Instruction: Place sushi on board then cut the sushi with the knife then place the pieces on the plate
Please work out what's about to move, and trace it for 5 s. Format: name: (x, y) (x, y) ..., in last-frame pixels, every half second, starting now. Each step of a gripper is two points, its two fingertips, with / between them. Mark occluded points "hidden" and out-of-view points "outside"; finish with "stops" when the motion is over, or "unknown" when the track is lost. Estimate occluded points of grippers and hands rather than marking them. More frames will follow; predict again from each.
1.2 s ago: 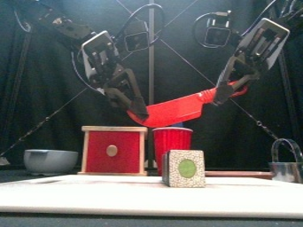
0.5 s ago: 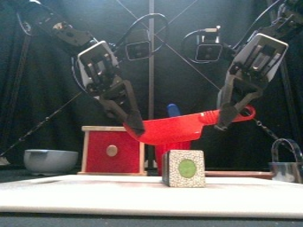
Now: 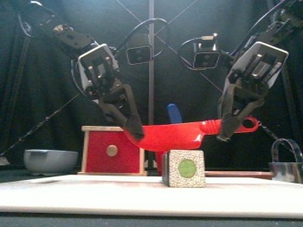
red plastic knife: (185, 134) (186, 136) (186, 136) (186, 145) (186, 153) (186, 157) (186, 142) (187, 121) (190, 133) (192, 139) (194, 154)
robot's left gripper: (149, 137)/(149, 132) (148, 138)/(149, 134) (148, 138)/(149, 134) (147, 146)/(148, 141) (147, 160)/(148, 157) (147, 161)/(148, 159) (145, 134)/(145, 131) (144, 129)/(142, 124) (145, 137)/(143, 132) (144, 143)/(143, 138) (144, 162)/(142, 159)
robot's right gripper: (216, 130)/(215, 132) (220, 135)/(218, 136) (220, 135)/(219, 137) (221, 140)/(220, 141) (227, 160)/(226, 161) (221, 164)/(220, 164) (219, 128)/(218, 130) (233, 123)/(231, 125) (238, 136)/(236, 138) (240, 142)/(238, 143) (245, 164)/(243, 165)

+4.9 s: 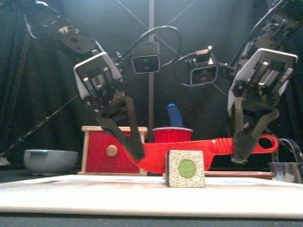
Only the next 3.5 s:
red plastic knife: (194, 153) (195, 160) (195, 150) (195, 136) (195, 127) (196, 131) (196, 147) (197, 157)
robot's left gripper: (144, 160)/(143, 156) (146, 163)/(145, 161) (147, 162)/(147, 160) (149, 130)/(147, 125) (147, 135)/(146, 128) (147, 138)/(145, 132) (144, 156)/(142, 151) (139, 166)/(138, 161)
robot's right gripper: (243, 160)/(242, 162) (243, 168)/(242, 169) (238, 161)/(237, 162) (236, 129)/(235, 131) (245, 125)/(243, 127) (247, 131)/(245, 133) (252, 150)/(250, 152) (259, 158)/(257, 159)

